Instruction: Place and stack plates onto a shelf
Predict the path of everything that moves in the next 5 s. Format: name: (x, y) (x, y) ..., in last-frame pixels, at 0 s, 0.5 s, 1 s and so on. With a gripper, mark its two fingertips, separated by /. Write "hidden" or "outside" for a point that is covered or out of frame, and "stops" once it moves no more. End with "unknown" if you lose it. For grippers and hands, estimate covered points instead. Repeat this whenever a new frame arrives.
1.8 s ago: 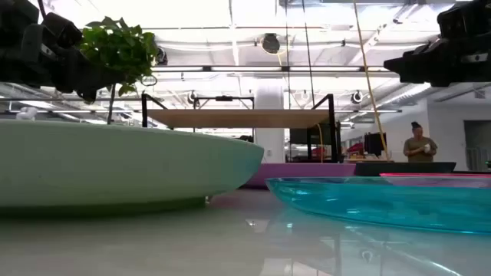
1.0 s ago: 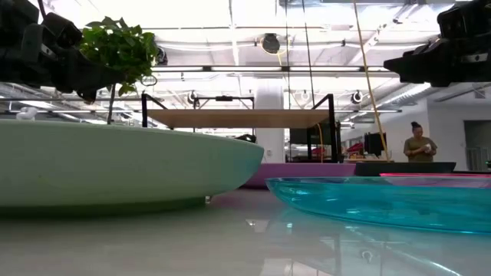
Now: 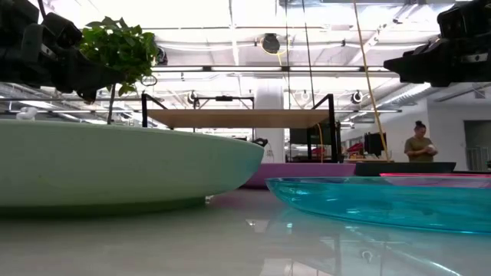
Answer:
dark green plate: (404, 171) (404, 171) (404, 171) (404, 171) (404, 171) (404, 171) (404, 171) (404, 171) (404, 171) (405, 169) (406, 153)
robot's right gripper: (388, 72)/(388, 72) (388, 72)/(388, 72) (388, 72)/(388, 72) (388, 70)/(388, 70) (376, 54)/(376, 54) (376, 77)/(376, 77) (397, 125)/(398, 125) (401, 151)/(398, 147) (403, 162)/(401, 155) (405, 164)/(405, 163) (396, 141)/(396, 141)

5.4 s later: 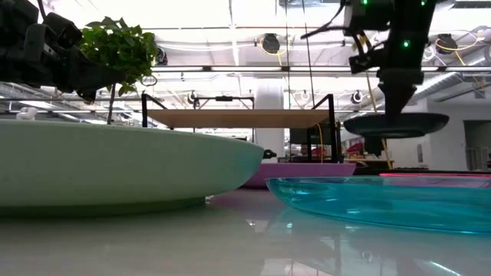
dark green plate: (396, 125) (379, 99) (361, 72) (330, 66) (302, 54) (272, 56) (272, 87) (275, 94) (279, 97) (278, 100) (277, 102)
robot's right gripper: (390, 116)/(390, 116) (376, 84)/(376, 84) (362, 65)/(362, 65) (334, 61)/(334, 61) (306, 49)/(306, 49) (282, 56)/(282, 56) (284, 84)/(284, 84) (285, 87)/(285, 87) (289, 93)/(289, 93) (290, 102)/(290, 102) (287, 97)/(287, 97)

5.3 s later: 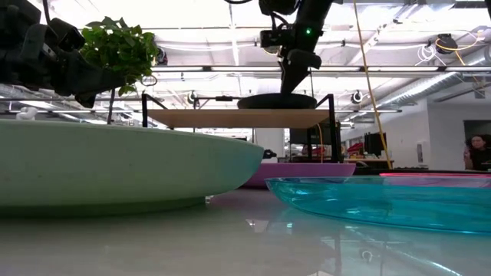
robot's left gripper: (124, 85)/(124, 85) (122, 86)/(122, 86) (113, 69)/(113, 69) (112, 58)/(112, 58) (89, 90)/(80, 85) (54, 142)/(24, 140) (68, 168)/(40, 177) (66, 178)/(43, 189) (65, 180)/(52, 186) stops
robot's right gripper: (286, 95)/(286, 94) (287, 54)/(287, 54) (300, 38)/(299, 43) (308, 73)/(306, 77) (320, 59)/(314, 71) (328, 57)/(321, 72) (328, 55)/(321, 69) (334, 52)/(325, 67) stops

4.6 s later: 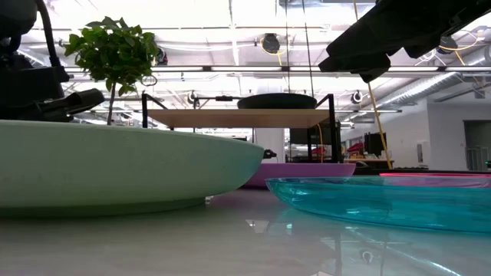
translucent pink plate: hidden hidden hidden hidden hidden (190, 57) (209, 64) (203, 81) (201, 90) (199, 98) (199, 100)
robot's left gripper: (66, 181)/(53, 187) (63, 183)/(55, 187) (61, 184)/(60, 184) (74, 159)/(74, 159) (102, 110)/(101, 110) (151, 57)/(151, 57) (181, 66)/(181, 66) (184, 82)/(184, 83) (183, 93)/(183, 93) (187, 95)/(186, 96) (185, 97)/(185, 98)
robot's right gripper: (334, 51)/(325, 66) (334, 51)/(325, 66) (334, 51)/(325, 66) (335, 51)/(326, 66) (342, 48)/(331, 63) (344, 52)/(333, 67) (352, 46)/(339, 63) (351, 47)/(338, 63) (352, 46)/(339, 62) (353, 22)/(338, 42) (355, 21)/(339, 41)

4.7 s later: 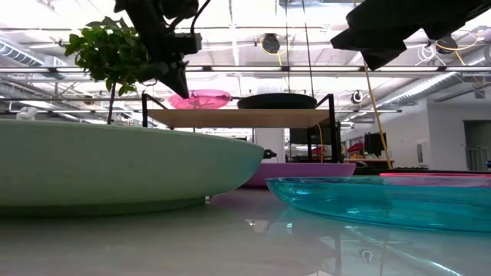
translucent pink plate: (199, 100) (199, 100) (198, 101) (197, 108) (196, 113) stops
purple plate: (292, 176) (292, 176) (292, 176) (292, 176) (292, 176) (292, 176) (292, 176) (292, 176) (293, 173) (294, 169) (303, 171)
robot's left gripper: (186, 97)/(186, 97) (185, 98)/(185, 98) (187, 98)/(187, 99) (185, 100)/(183, 102) (187, 92)/(186, 93) (161, 64)/(157, 63) (108, 86)/(100, 85) (87, 108)/(77, 107) (96, 95)/(85, 93) (97, 93)/(86, 92) (100, 92)/(90, 91)
robot's right gripper: (353, 22)/(338, 42) (357, 20)/(340, 40) (357, 20)/(340, 40) (357, 20)/(340, 40) (360, 31)/(343, 49) (343, 57)/(331, 69) (342, 91)/(329, 99) (345, 120)/(332, 124) (357, 159)/(344, 158) (355, 166)/(349, 165) (346, 167)/(346, 167)

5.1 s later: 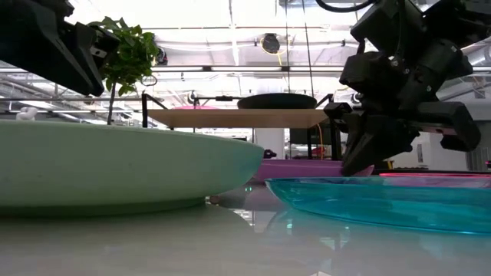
purple plate: (305, 172) (295, 153) (277, 101) (278, 95) (278, 88) (279, 81) (280, 84) (280, 89) (278, 95) stops
robot's right gripper: (346, 167)/(346, 167) (327, 133)/(327, 133) (306, 78)/(306, 78) (290, 34)/(290, 34) (282, 50)/(282, 50) (286, 70)/(286, 70) (286, 72)/(286, 72) (284, 78)/(284, 78) (283, 82)/(283, 82) stops

